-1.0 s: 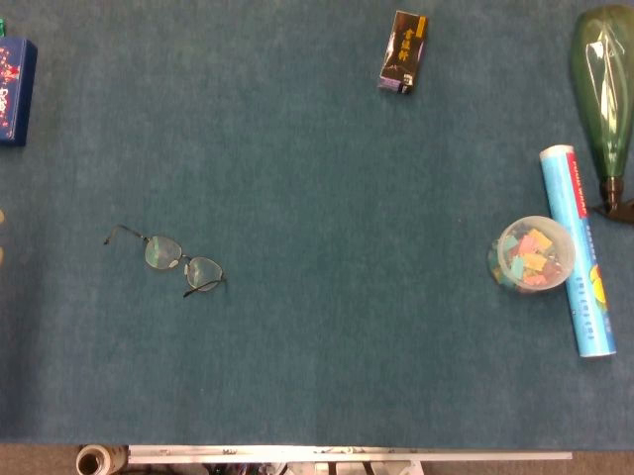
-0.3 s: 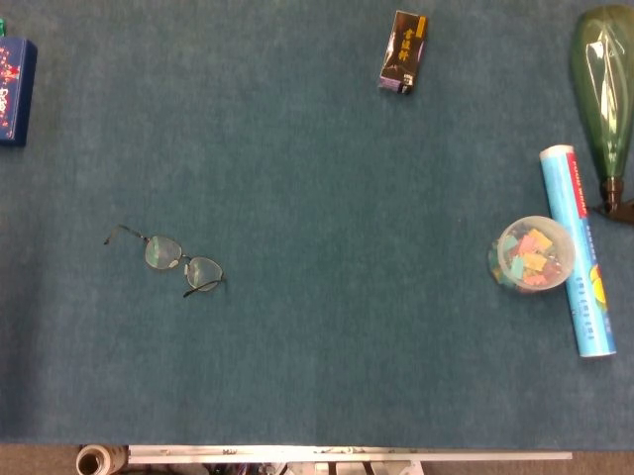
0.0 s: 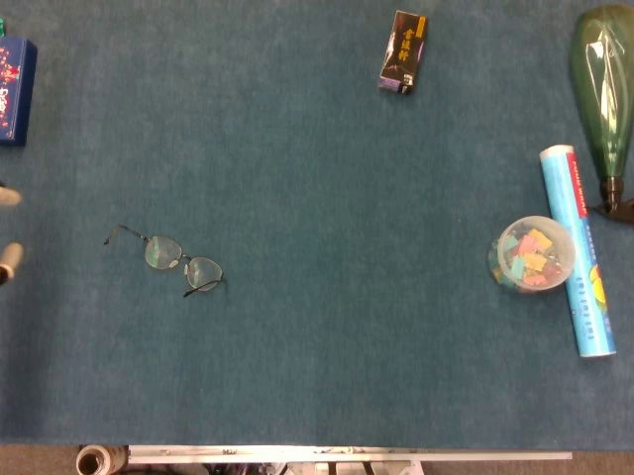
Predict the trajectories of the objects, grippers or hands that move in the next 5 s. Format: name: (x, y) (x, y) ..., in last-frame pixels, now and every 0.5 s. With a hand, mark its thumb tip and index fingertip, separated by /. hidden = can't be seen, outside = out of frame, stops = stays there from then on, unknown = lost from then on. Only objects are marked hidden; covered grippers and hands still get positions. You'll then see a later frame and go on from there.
left robot hand: (18, 246)/(19, 199) (61, 232)/(65, 155) (72, 215)/(76, 142) (111, 212)/(118, 142) (135, 219)/(147, 150) (164, 233)/(180, 166) (184, 246)/(206, 184) (194, 256)/(222, 198) (197, 263)/(226, 205) (176, 252)/(202, 193) (124, 256)/(137, 188)

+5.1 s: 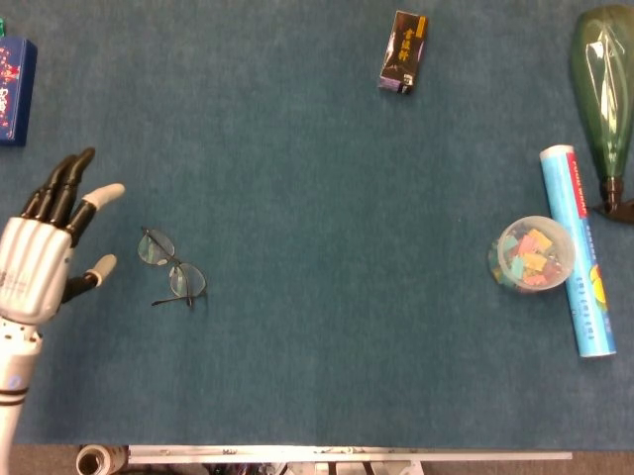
left robot hand: (113, 257)/(122, 188) (134, 281)/(137, 208) (171, 302)/(179, 228) (195, 307)/(209, 235) (195, 294)/(209, 221) (186, 277)/(196, 205) (184, 263)/(194, 193) (188, 258)/(201, 187) (191, 257)/(207, 188) stops

